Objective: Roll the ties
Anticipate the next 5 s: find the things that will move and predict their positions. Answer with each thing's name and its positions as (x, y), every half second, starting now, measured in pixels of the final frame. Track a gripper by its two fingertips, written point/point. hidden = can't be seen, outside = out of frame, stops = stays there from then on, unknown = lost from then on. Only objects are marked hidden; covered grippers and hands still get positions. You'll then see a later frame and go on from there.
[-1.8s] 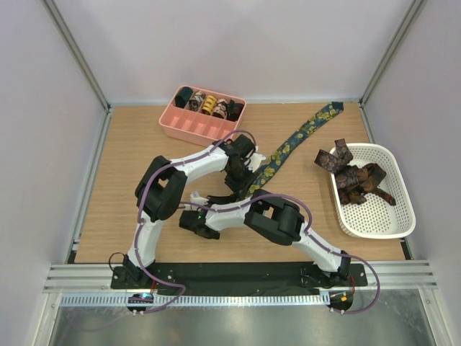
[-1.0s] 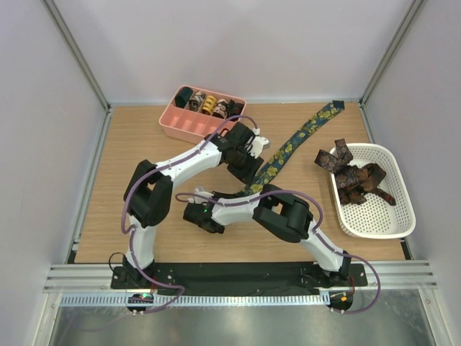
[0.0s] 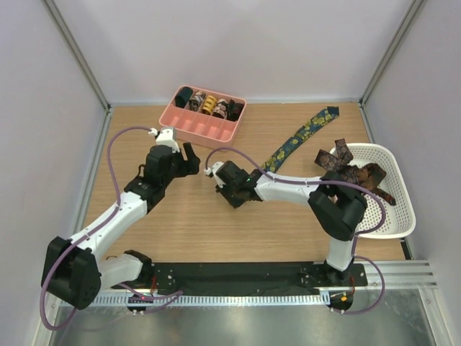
robot's left gripper: (180, 161)/(199, 159) (189, 172)/(209, 174) (226, 180)/(240, 197) (229, 186)/(239, 204) (231, 187)/(240, 202) (235, 190)/(239, 198) (236, 190)/(240, 198) (234, 188)/(240, 200) (240, 178)/(249, 193) (244, 184)/(247, 191) (244, 184)/(247, 191)
robot's right gripper: (232, 202)/(233, 201) (231, 198)/(232, 197) (231, 197)/(232, 197) (233, 196)/(233, 196) (233, 195)/(234, 195) (235, 191)/(236, 191) (237, 191)/(238, 191) (244, 187)/(246, 187) (244, 186)/(245, 187) (245, 185)/(246, 186) (245, 182)/(249, 184)

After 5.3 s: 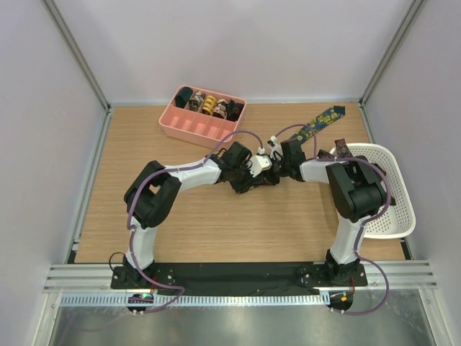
robot's right gripper: (250, 182)/(254, 183) (257, 176)/(263, 177) (264, 177)/(272, 181) (259, 171)/(260, 171) (260, 169)/(260, 169) (260, 169)/(260, 169) (259, 168)/(264, 171) (257, 187)/(263, 187) (228, 213)/(233, 208) (221, 205)/(224, 194) (233, 199)/(235, 188)

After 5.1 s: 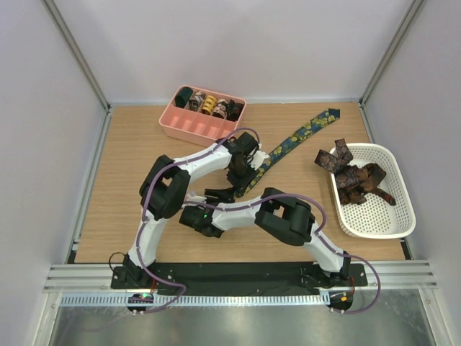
robot's left gripper: (240, 190)/(244, 194) (238, 195)/(242, 198) (238, 194)/(243, 197) (238, 193)/(243, 198) (237, 190)/(246, 198) (240, 163)/(250, 172) (197, 148)/(217, 152) (174, 163)/(197, 158) (212, 168)/(231, 179) (231, 181)/(243, 201) (234, 184)/(245, 203)
robot's right gripper: (234, 199)/(235, 188) (235, 198)/(235, 188) (237, 195)/(237, 189) (239, 194)/(239, 190) (241, 194)/(242, 191) (241, 194)/(242, 191) (237, 197)/(239, 194) (234, 196)/(237, 194) (234, 192)/(237, 191) (235, 191)/(237, 191) (238, 189)/(240, 189)

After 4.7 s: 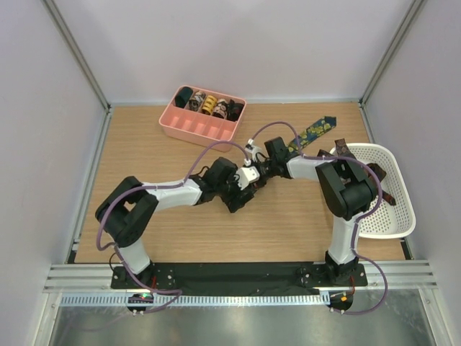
robot's left gripper: (233, 186)/(244, 205) (235, 183)/(246, 201) (240, 188)/(244, 196) (241, 187)/(245, 194) (237, 188)/(244, 199) (241, 178)/(250, 193) (241, 181)/(250, 196) (243, 184)/(247, 192) (244, 184)/(248, 191) (245, 185)/(248, 191) (242, 182)/(248, 192)
robot's right gripper: (237, 191)/(239, 191) (239, 189)/(240, 189) (239, 188)/(241, 188) (240, 186)/(243, 186) (241, 185)/(243, 185) (242, 184)/(243, 184) (242, 184)/(244, 184) (243, 184)/(245, 185) (248, 183)/(253, 184) (249, 183)/(250, 184) (246, 183)/(247, 183)

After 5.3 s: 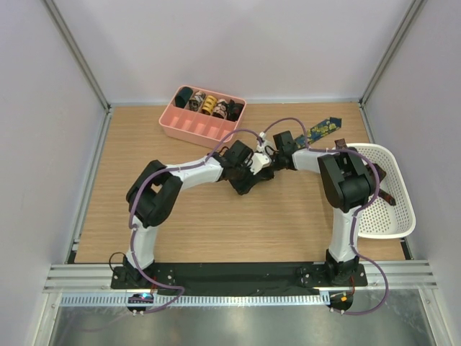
navy tie with yellow flowers: (290, 149) (290, 149) (290, 148) (290, 148) (287, 148) (285, 149) (282, 150) (281, 150) stops
robot's left gripper: (241, 181)/(248, 192) (242, 182)/(245, 187) (242, 181)/(245, 187) (243, 180)/(247, 185) (240, 181)/(245, 186) (237, 184)/(241, 189) (235, 188)/(240, 192) (232, 192)/(237, 196) (231, 193)/(236, 197) (230, 190)/(237, 196) (236, 157)/(249, 168)
robot's right gripper: (245, 182)/(247, 182) (244, 180)/(247, 181) (249, 170)/(254, 172) (274, 167)/(282, 168) (243, 207)/(250, 201) (214, 209)/(219, 199) (225, 199)/(229, 187) (228, 195)/(230, 186) (231, 192)/(231, 190) stops

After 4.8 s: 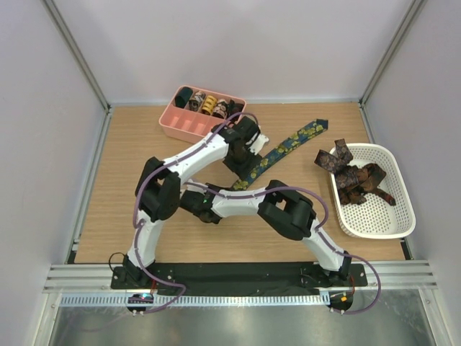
navy tie with yellow flowers: (280, 151) (278, 155) (276, 157) (274, 159) (272, 159) (273, 159) (274, 159) stops
robot's left gripper: (236, 172)/(245, 179) (215, 141)/(238, 153) (181, 143)/(205, 139) (179, 157)/(201, 151) (199, 174)/(219, 178) (224, 182)/(239, 199) (225, 188)/(238, 206) (230, 186)/(241, 202) (233, 189)/(240, 199) stops
robot's right gripper: (231, 193)/(232, 190) (231, 197)/(233, 194) (231, 199)/(233, 197) (229, 198)/(231, 196) (232, 197)/(234, 196) (233, 194)/(235, 193) (236, 191)/(237, 191) (236, 189)/(237, 190) (237, 188)/(239, 188) (239, 188)/(242, 188) (239, 187)/(245, 188)

